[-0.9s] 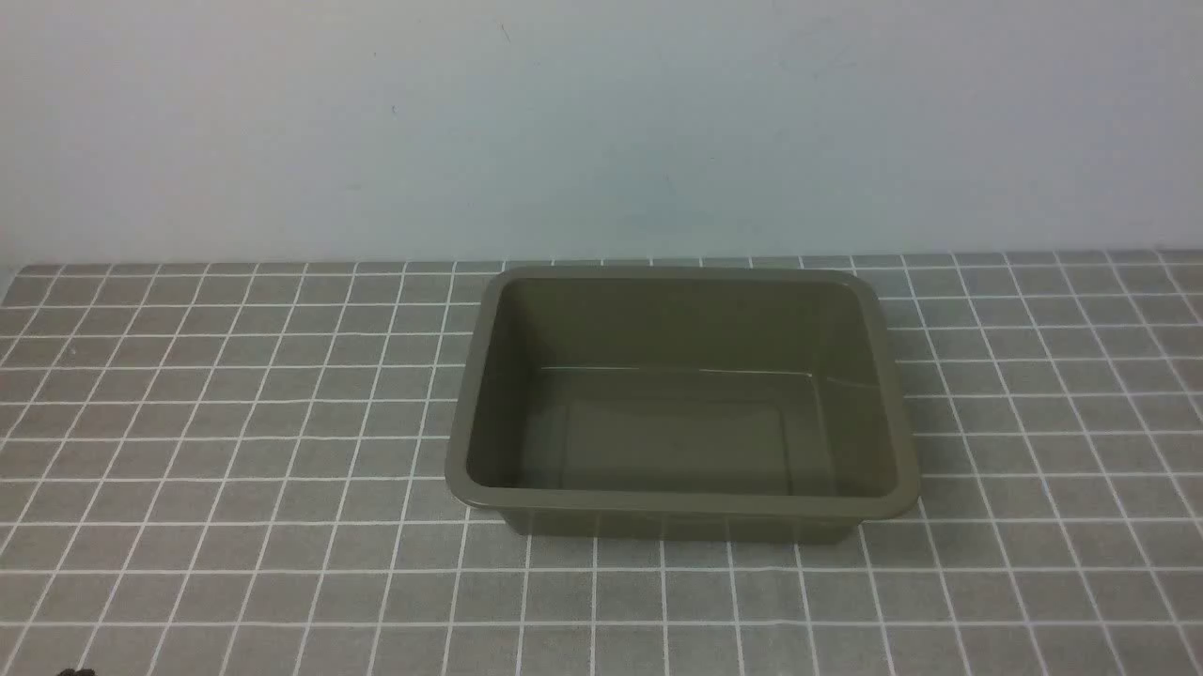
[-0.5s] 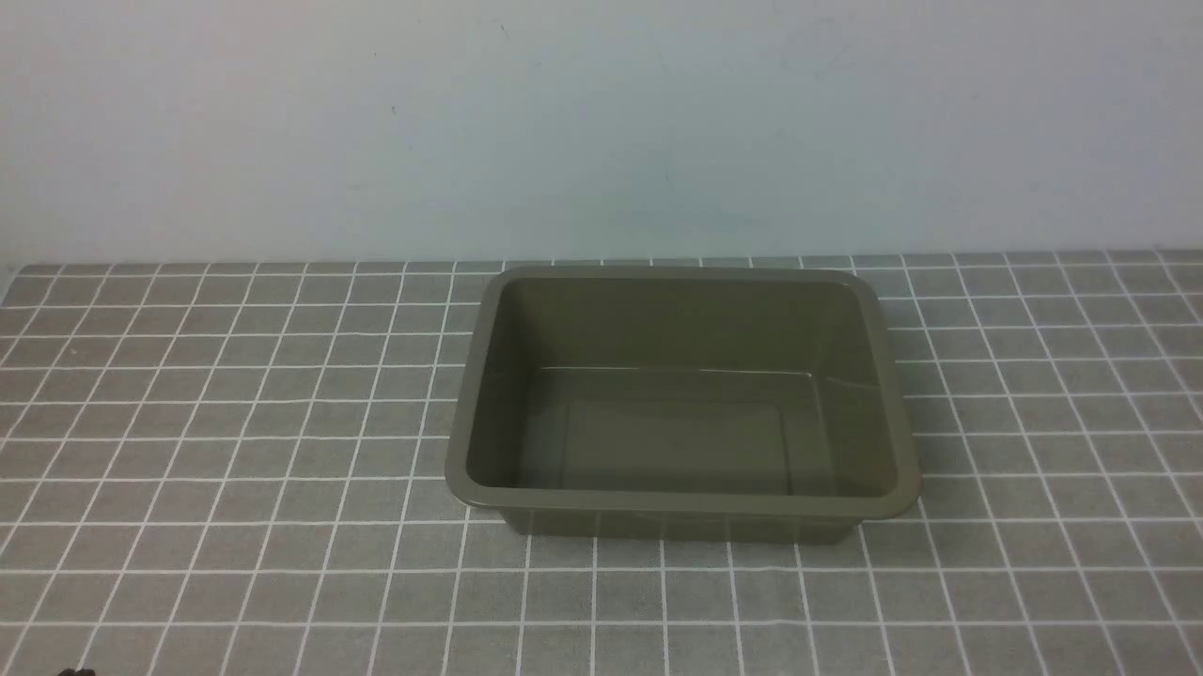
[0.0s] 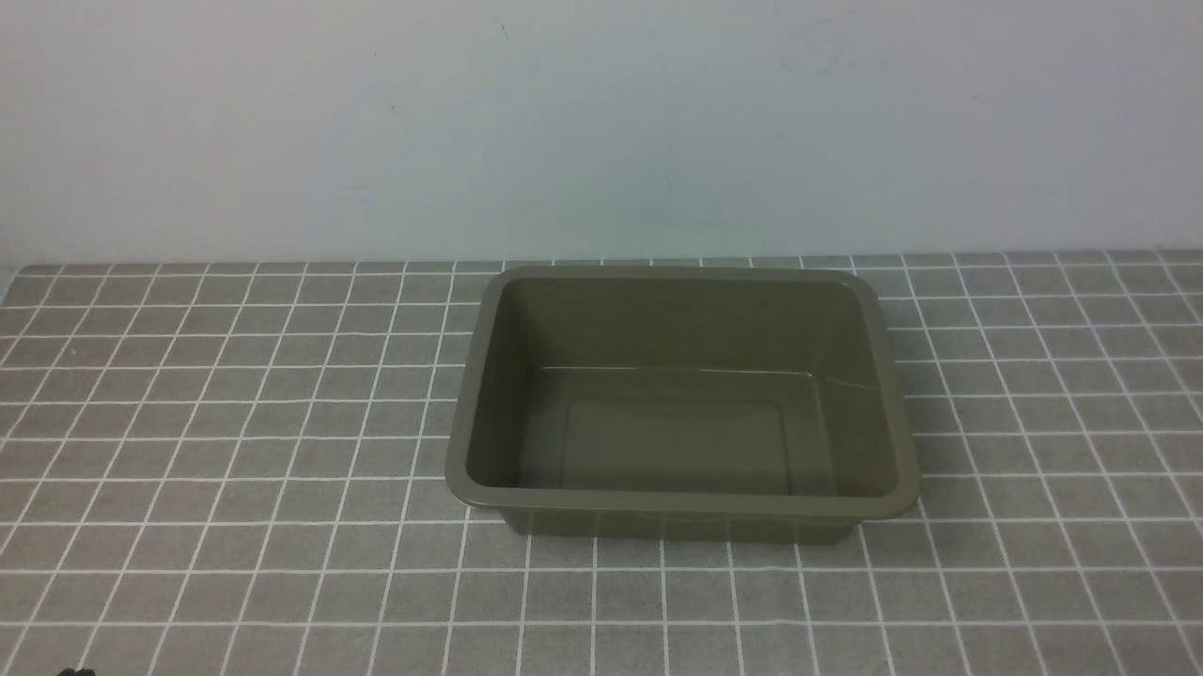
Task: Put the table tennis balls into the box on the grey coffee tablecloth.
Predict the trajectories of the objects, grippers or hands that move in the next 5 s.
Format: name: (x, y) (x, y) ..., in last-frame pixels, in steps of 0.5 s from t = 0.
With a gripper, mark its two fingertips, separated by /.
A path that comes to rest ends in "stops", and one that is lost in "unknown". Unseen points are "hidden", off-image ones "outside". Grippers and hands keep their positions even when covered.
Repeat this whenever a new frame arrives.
white table tennis ball: hidden hidden hidden hidden (483, 471) (486, 476) hidden hidden (641, 436) (690, 447) (738, 459)
olive green plastic box: (682, 404) (682, 404) (682, 404) (682, 404) (710, 405) (743, 404) (750, 404) stops
robot's left gripper: outside outside outside (327, 490)/(327, 490) (495, 444)/(495, 444) (477, 421)/(516, 429) (465, 467)/(527, 479) (482, 343)/(525, 354) (612, 356)/(684, 375) (345, 72)/(346, 72) outside

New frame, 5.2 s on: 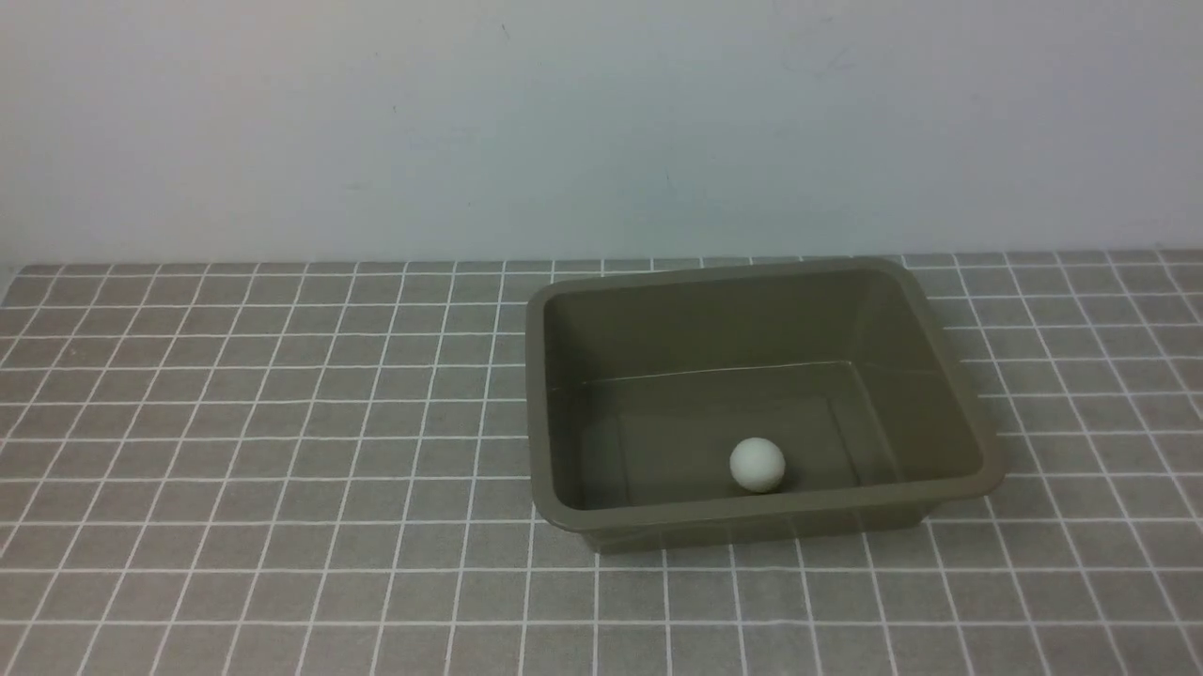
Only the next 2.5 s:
white table tennis ball: (758, 464) (769, 472) (764, 462) (748, 462) (733, 468) (722, 470)
robot's left gripper: outside outside (51, 630)/(51, 631) outside stops

